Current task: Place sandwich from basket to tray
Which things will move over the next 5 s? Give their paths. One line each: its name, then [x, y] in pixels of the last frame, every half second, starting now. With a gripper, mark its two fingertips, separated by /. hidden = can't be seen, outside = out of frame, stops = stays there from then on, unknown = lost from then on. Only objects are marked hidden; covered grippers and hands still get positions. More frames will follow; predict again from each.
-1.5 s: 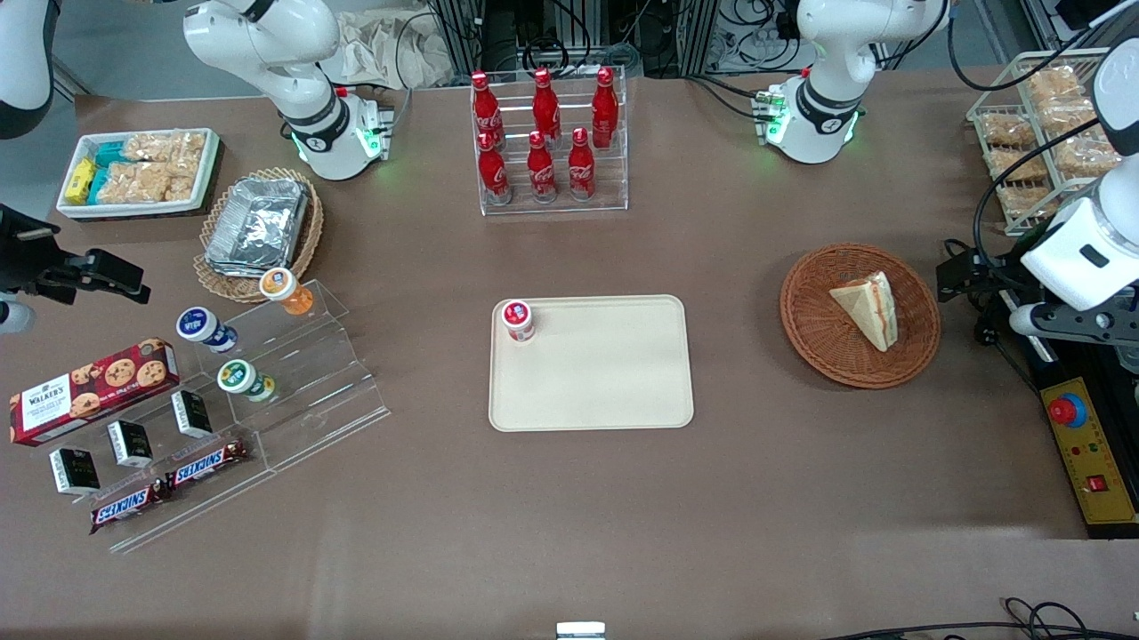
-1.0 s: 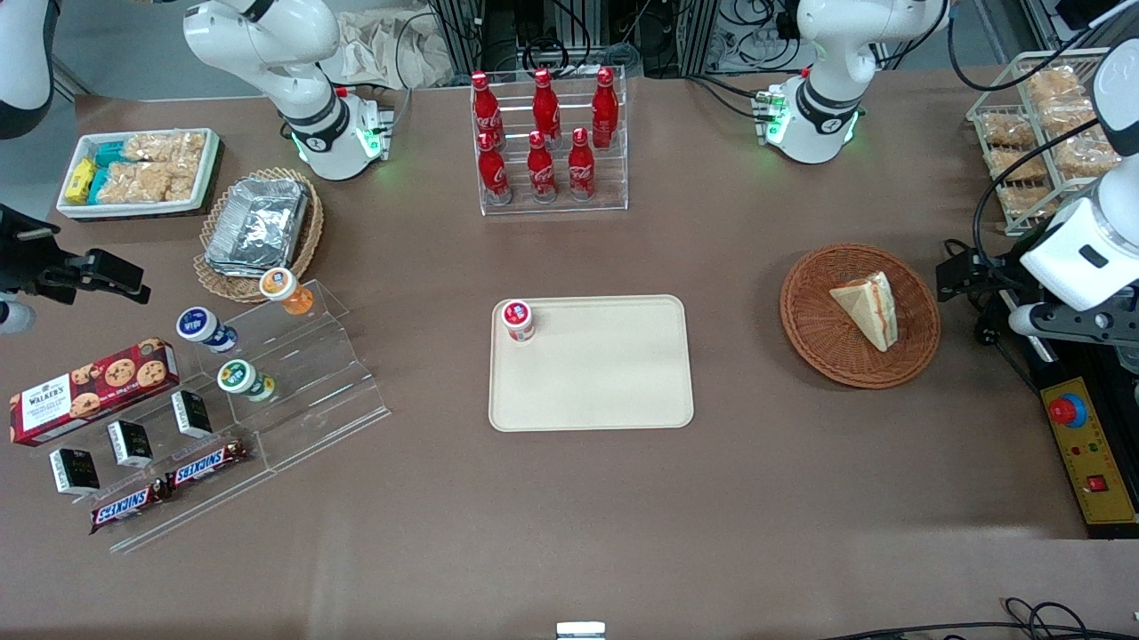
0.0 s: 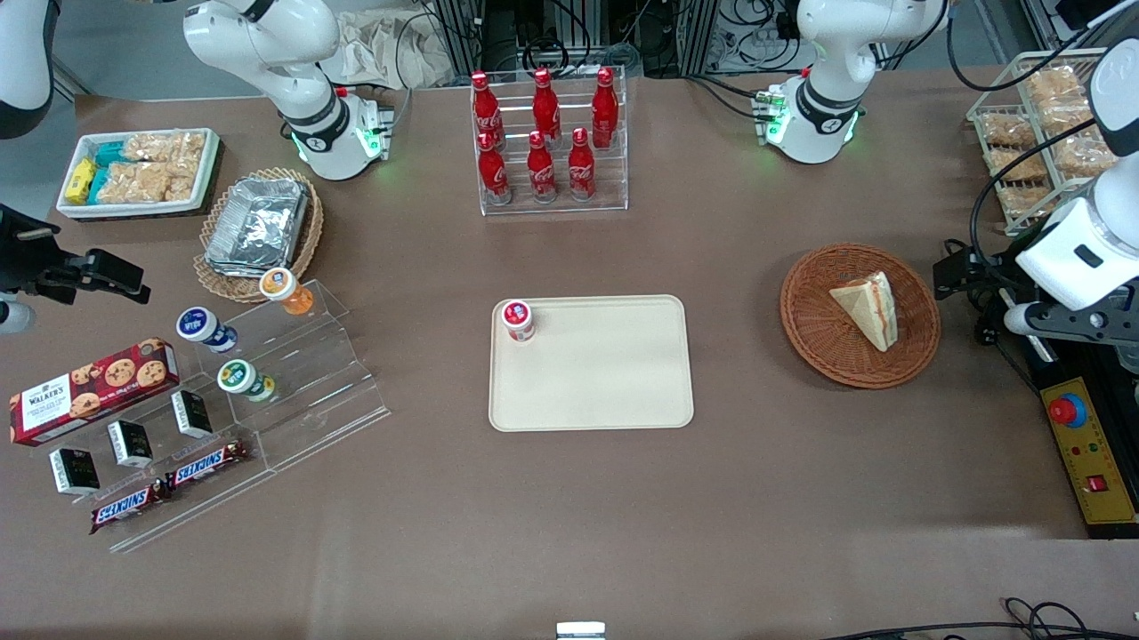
triangular sandwich: [868, 308] [868, 308] [868, 308] [868, 308] [868, 308] [868, 308] [868, 308] [868, 308] [881, 307] [893, 306] [899, 307]
gripper: [938, 294]/[1011, 301] [932, 284]/[1003, 288] [905, 265]/[970, 263] [884, 265]/[942, 255] [872, 284]/[917, 261] [867, 298]/[905, 272] [858, 300]/[893, 274] [852, 305]/[884, 281] [861, 303]/[875, 292] [878, 299]/[894, 287] [910, 286]/[930, 276]

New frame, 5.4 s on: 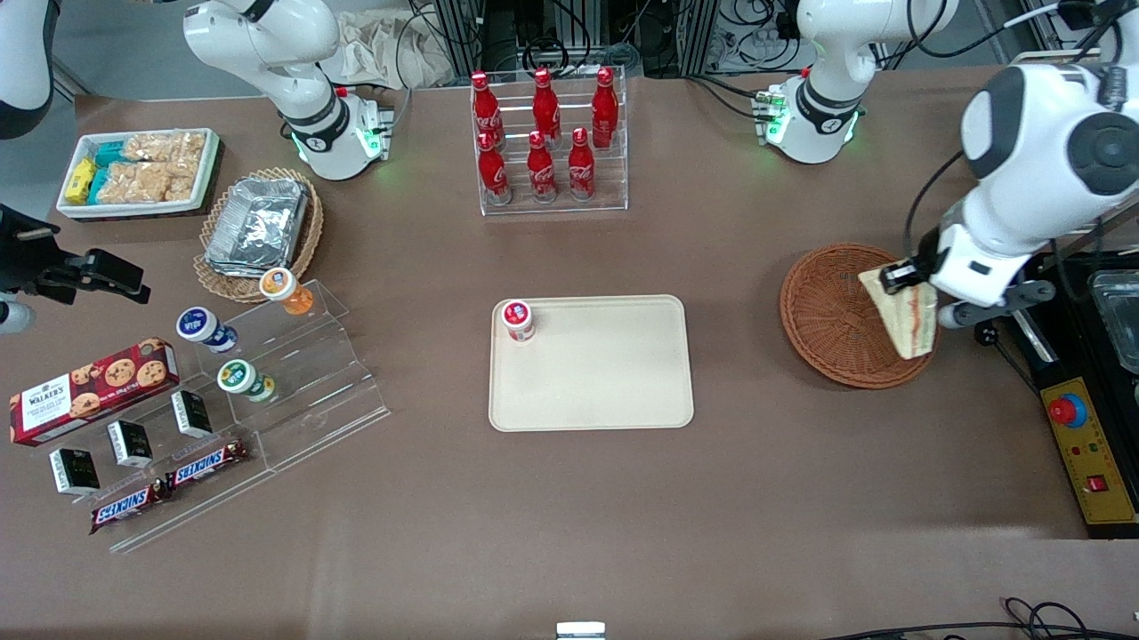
triangular sandwich: [902, 308] [809, 332] [716, 357] [676, 369] [666, 370] stops
gripper: [887, 290]/[910, 283] [784, 298]/[808, 296] [703, 323]/[726, 319] [665, 351]/[686, 347] [660, 354]/[680, 351] [649, 355]/[686, 350] [655, 357]/[706, 349] [728, 346]/[785, 339] [755, 341]/[815, 333] [859, 314]/[928, 312] [943, 285]/[1016, 291]

